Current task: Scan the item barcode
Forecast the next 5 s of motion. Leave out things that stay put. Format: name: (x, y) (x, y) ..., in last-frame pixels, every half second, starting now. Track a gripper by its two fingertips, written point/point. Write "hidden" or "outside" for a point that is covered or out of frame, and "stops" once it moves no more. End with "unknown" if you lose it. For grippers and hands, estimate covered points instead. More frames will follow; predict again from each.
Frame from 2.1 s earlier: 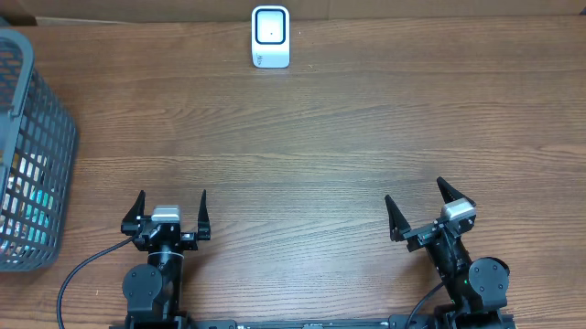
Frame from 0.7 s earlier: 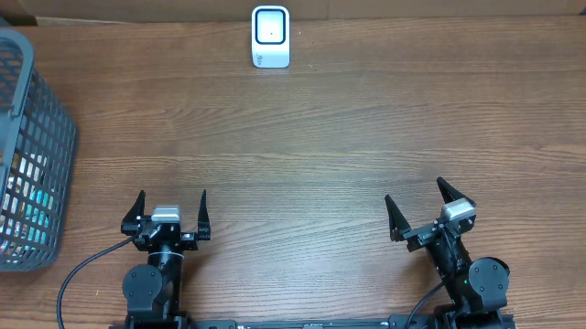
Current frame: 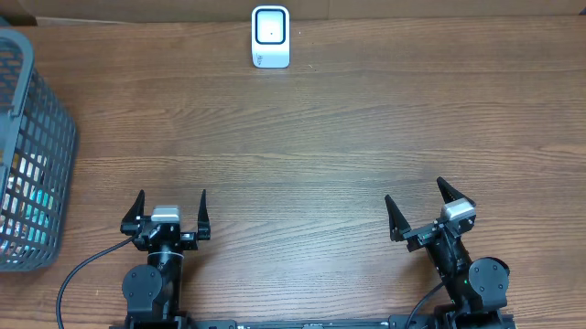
small teal packet: (39, 203) (39, 203) hidden hidden (39, 203) (39, 203) (39, 203) (39, 203) (34, 207) (30, 214) (30, 218)
robot's left gripper: (145, 193)/(196, 192) (122, 181)/(181, 180) (104, 105)/(170, 106) (121, 64)/(180, 62) outside outside outside outside outside outside (6, 185)/(6, 185)

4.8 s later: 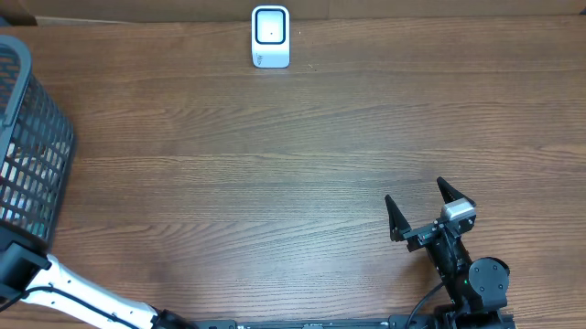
beige and brown snack pouch: (24, 174) (26, 170) (26, 170) (26, 170) (26, 170) (26, 170) (26, 168) (27, 164) (27, 161) stops
robot's left gripper: outside (8, 193)/(9, 192) outside outside/(13, 188) outside/(20, 200) outside/(14, 196) (3, 213)/(8, 202) (7, 205)/(7, 204) outside outside outside/(12, 166)

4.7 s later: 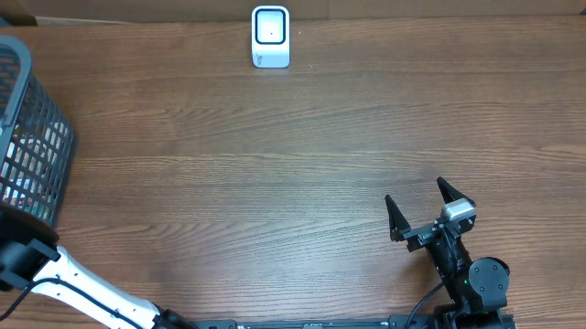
grey plastic basket: (30, 155) (30, 155) (30, 155) (30, 155) (30, 155) (30, 155) (37, 151) (42, 147) stops
beige and brown snack pouch: (27, 159) (29, 156) (31, 152) (30, 149) (25, 142) (6, 114) hidden hidden (6, 101) (54, 94) (176, 112)
small teal packet: (32, 207) hidden hidden hidden hidden hidden hidden (50, 200) stops
robot's left gripper: outside outside/(21, 165) (3, 175)/(45, 151) (15, 190)/(36, 181) (15, 187)/(30, 179) outside outside outside outside outside (200, 47)/(214, 46)

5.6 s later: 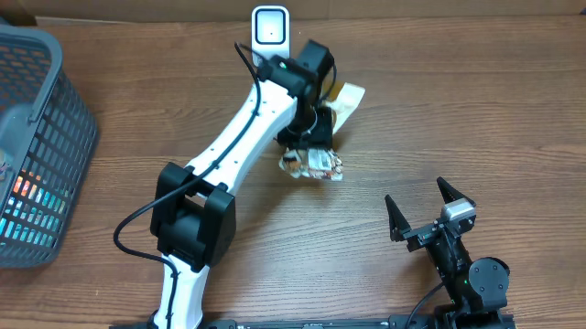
beige and brown snack pouch: (322, 133) (312, 146) (308, 152) stops
small teal packet: (50, 200) (50, 200) hidden (50, 200) (50, 200) (50, 200) (50, 200) hidden hidden (133, 97) (244, 145)
robot's left gripper: (309, 147)/(321, 145) (292, 157)/(333, 145) (170, 57)/(219, 35) outside outside (28, 211)/(42, 188) (46, 214)/(56, 197) (46, 204)/(47, 202) outside (141, 88)/(143, 87) (244, 140)/(247, 139)

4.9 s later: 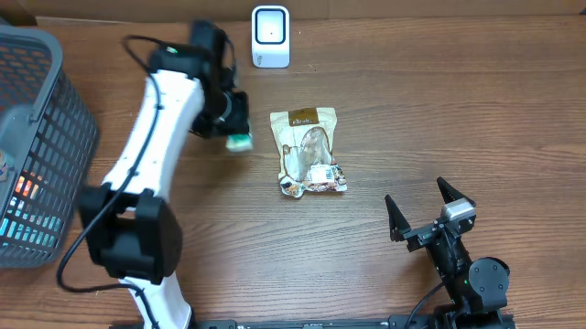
small teal packet: (239, 140) (262, 168) stops
small orange packet: (27, 186) (27, 186) hidden (27, 186) (27, 186) (27, 186) hidden hidden hidden (38, 167) (38, 167)
robot's left gripper: (237, 132)/(238, 132) (236, 149)/(273, 145) (85, 72)/(141, 49) outside outside outside/(21, 154) (18, 200)/(47, 174) (33, 194)/(39, 189) (40, 192)/(40, 192) outside outside/(16, 110)

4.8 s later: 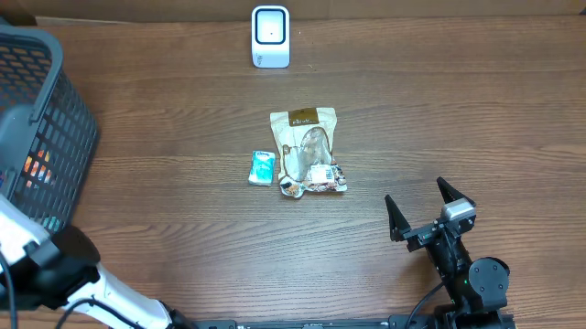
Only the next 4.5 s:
small orange packet: (38, 167) (38, 167) (41, 171) (39, 171) (11, 96) (100, 106) (221, 142) (239, 164) (229, 166) (229, 166)
robot's left gripper: outside (18, 161)/(50, 141) (34, 176)/(57, 163) (44, 174)/(45, 173) outside (56, 29)/(57, 28) (240, 124)/(241, 124) (239, 157)/(240, 157) (217, 155)/(259, 152) (77, 93)/(130, 65)

